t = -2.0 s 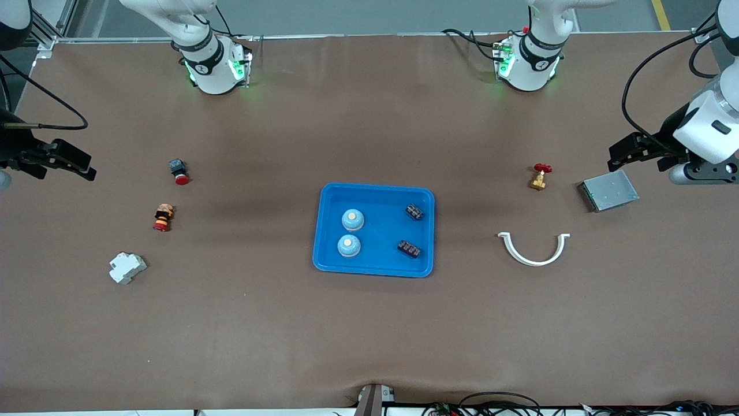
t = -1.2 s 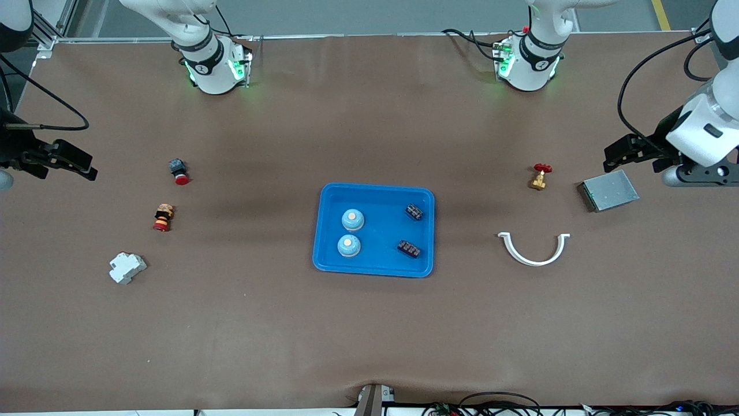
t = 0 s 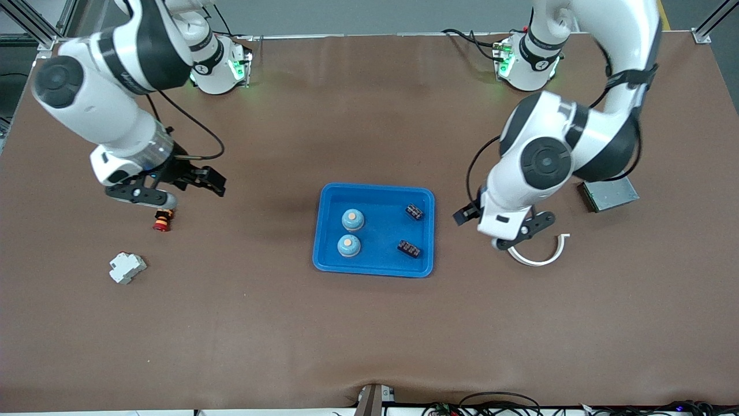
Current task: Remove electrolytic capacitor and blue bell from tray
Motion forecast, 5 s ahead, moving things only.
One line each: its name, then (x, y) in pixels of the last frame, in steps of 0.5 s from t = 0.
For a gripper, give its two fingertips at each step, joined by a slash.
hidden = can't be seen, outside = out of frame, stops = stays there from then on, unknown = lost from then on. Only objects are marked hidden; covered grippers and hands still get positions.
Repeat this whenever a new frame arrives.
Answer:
blue bell: (352, 218) (352, 218) (352, 218) (352, 218) (352, 218) (352, 218) (352, 219) (351, 221) (338, 223) (278, 230) (240, 227)
dark electrolytic capacitor: (409, 248) (409, 248) (409, 248) (409, 248) (409, 248) (409, 248) (408, 249) (407, 250) (406, 251) (406, 251) (427, 243)
robot's left gripper: (465, 217)/(497, 199) (434, 242)/(459, 220) (417, 257)/(436, 232) (403, 253)/(423, 229) (398, 255)/(417, 233) (397, 260)/(416, 238) (398, 260)/(415, 239) (402, 256)/(408, 248) (400, 258)/(406, 250) (400, 261)/(406, 253) (422, 248)/(430, 240)
robot's right gripper: (186, 187)/(221, 193) (243, 193)/(275, 201) (291, 199)/(321, 208) (322, 212)/(350, 223) (333, 216)/(360, 227) (336, 214)/(363, 225) (338, 216)/(363, 224) (346, 220)/(364, 227) (329, 221)/(349, 228) (266, 229)/(288, 233) (229, 224)/(250, 226)

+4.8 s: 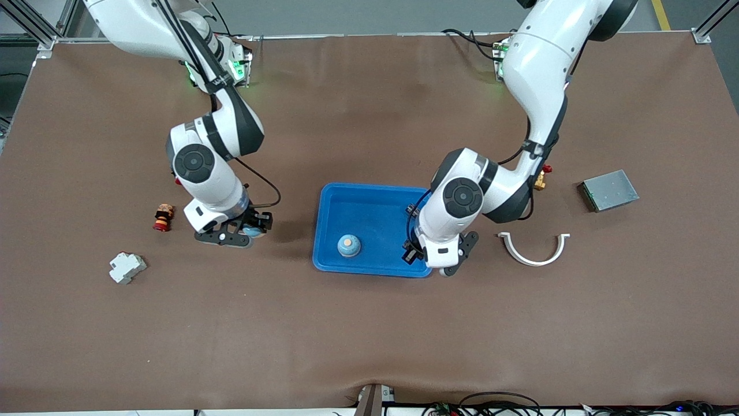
blue bell: (252, 229) (220, 224) (200, 226) (202, 229) (206, 231) (207, 231) (207, 231) hidden (207, 231) stops
dark electrolytic capacitor: (411, 247) (455, 235) (510, 223) (522, 228) (524, 232) (523, 232) (524, 232) (525, 232) (525, 232) (535, 231) hidden
robot's left gripper: (409, 254)/(416, 246) (451, 239)/(461, 232) (507, 225)/(519, 222) (529, 233)/(541, 232) (522, 234)/(533, 233) (521, 234)/(532, 233) (525, 234)/(536, 233) (523, 233)/(534, 232) (519, 233)/(538, 232) (533, 229)/(567, 225) (523, 213)/(559, 206)
robot's right gripper: (242, 227)/(263, 229) (211, 223)/(231, 223) (189, 228)/(208, 226) (191, 231)/(210, 230) (196, 233)/(214, 231) (187, 235)/(216, 232) (188, 240)/(221, 239) (266, 227)/(298, 233) (312, 233)/(342, 244) (320, 240)/(349, 252) (330, 241)/(358, 252)

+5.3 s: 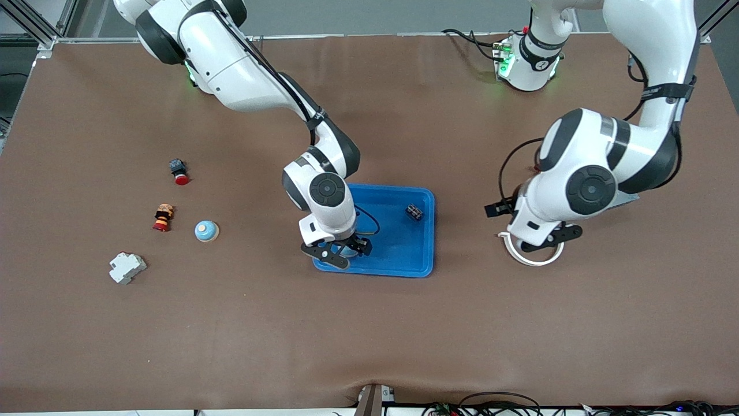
blue bell: (349, 245) (349, 245) (334, 249) (309, 256) (283, 263) (251, 269) (219, 275) (188, 281) (191, 277) stops
robot's left gripper: (495, 209)/(530, 199) (441, 213)/(470, 194) (415, 236)/(433, 210) (410, 243)/(425, 216) (404, 242)/(418, 215) (402, 236)/(417, 210) (404, 231)/(418, 206) (402, 229)/(417, 205) (404, 226)/(414, 209) (406, 222)/(412, 213) (407, 226)/(413, 217)
robot's right gripper: (333, 241)/(360, 252) (333, 241)/(360, 252) (338, 243)/(357, 251) (330, 239)/(350, 247) (271, 258)/(294, 263) (224, 275)/(248, 276) (189, 282)/(212, 279) (178, 283)/(200, 279) (178, 279)/(199, 275) (186, 276)/(206, 273) (186, 276)/(206, 273)

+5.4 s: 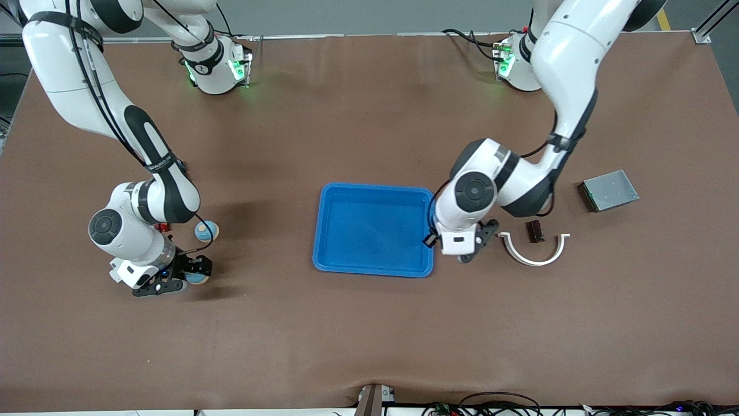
robot's left gripper: (431, 236)/(438, 227) (472, 247)/(481, 240) (534, 263)/(545, 258) (546, 278)/(556, 273) (543, 285)/(553, 279) (541, 291)/(550, 285) (540, 294)/(549, 288) (541, 299)/(558, 285) (559, 304)/(584, 287) (632, 286)/(666, 279) (665, 243)/(708, 239)
robot's right gripper: (184, 277)/(208, 273) (171, 274)/(202, 269) (149, 263)/(184, 259) (115, 257)/(153, 255) (90, 256)/(130, 256) (80, 227)/(121, 230) (63, 200)/(106, 202) (58, 196)/(102, 199) stops

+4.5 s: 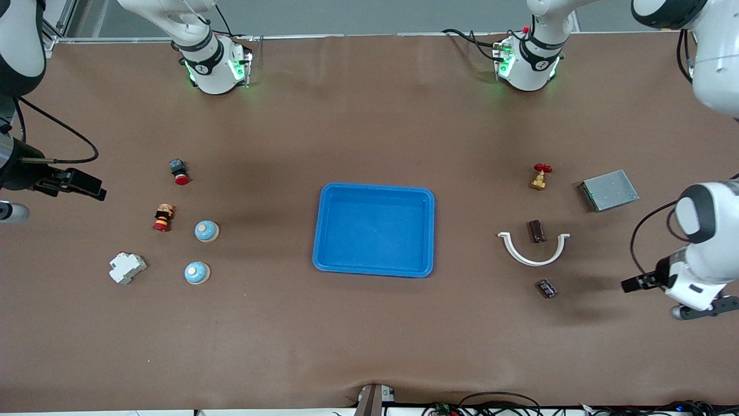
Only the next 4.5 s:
robot's left gripper: (627, 288)/(661, 281) (663, 247)/(705, 243) (699, 182)/outside (689, 160)/(735, 157) (642, 171)/(692, 172) (637, 152)/(686, 155) (612, 150)/(658, 152) (611, 164)/(657, 166) stops
robot's right gripper: (60, 193)/(103, 196) (62, 192)/(104, 196) (59, 193)/(101, 195) (60, 186)/(102, 188) (56, 182)/(100, 184) (62, 176)/(105, 177) (60, 165)/(104, 165) (57, 160)/(101, 161) stops

